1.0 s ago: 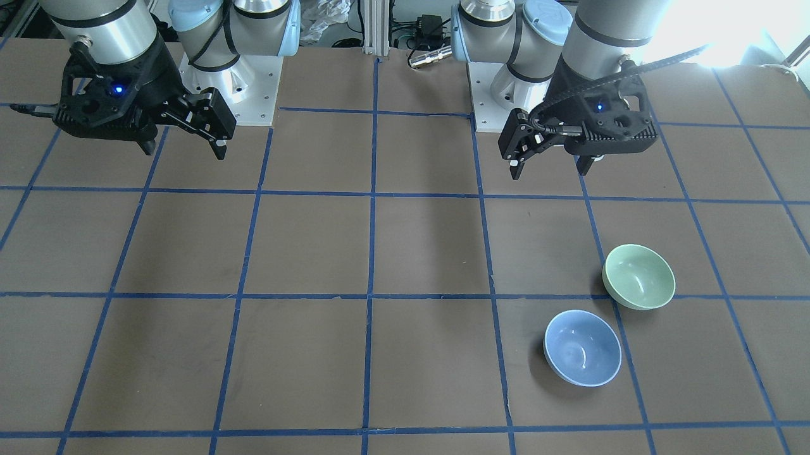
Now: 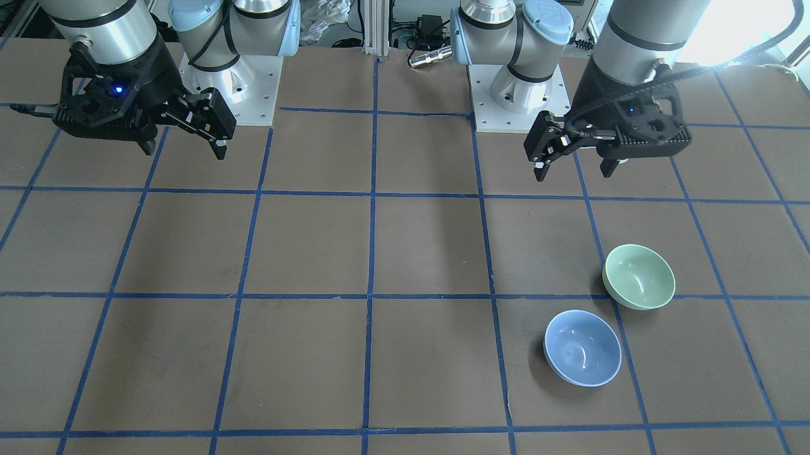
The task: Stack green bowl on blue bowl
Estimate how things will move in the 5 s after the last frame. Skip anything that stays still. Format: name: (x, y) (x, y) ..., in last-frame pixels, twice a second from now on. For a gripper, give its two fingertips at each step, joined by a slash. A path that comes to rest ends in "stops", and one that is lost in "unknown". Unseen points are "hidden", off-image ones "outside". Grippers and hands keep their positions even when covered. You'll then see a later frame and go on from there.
green bowl: (639, 277) (639, 277) (639, 277) (639, 277) (640, 278) (647, 282) (653, 287) (653, 296) (624, 327) (602, 339) (591, 339)
robot's left gripper: (644, 185)/(585, 186) (709, 207)/(655, 205) (717, 247)/(670, 247) (703, 270)/(661, 269) (691, 278)/(653, 276) (676, 279)/(656, 277) (675, 278)/(674, 278) (681, 298)/(680, 298) (651, 328)/(649, 328) (626, 337)/(624, 338) (615, 332)/(613, 332)

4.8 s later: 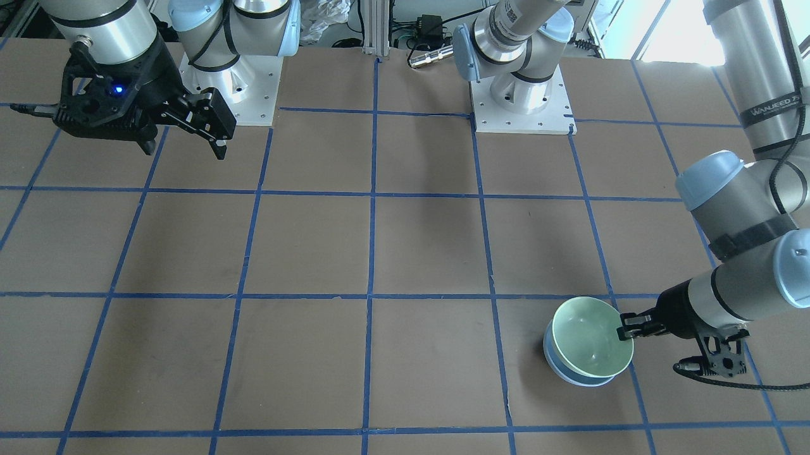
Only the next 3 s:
robot's left gripper: (618, 334)/(616, 334) (615, 332)/(613, 332) (615, 332)/(613, 332) (631, 336)/(606, 336) (641, 310)/(600, 310) (598, 239)/(546, 237) (561, 177)/(499, 174)

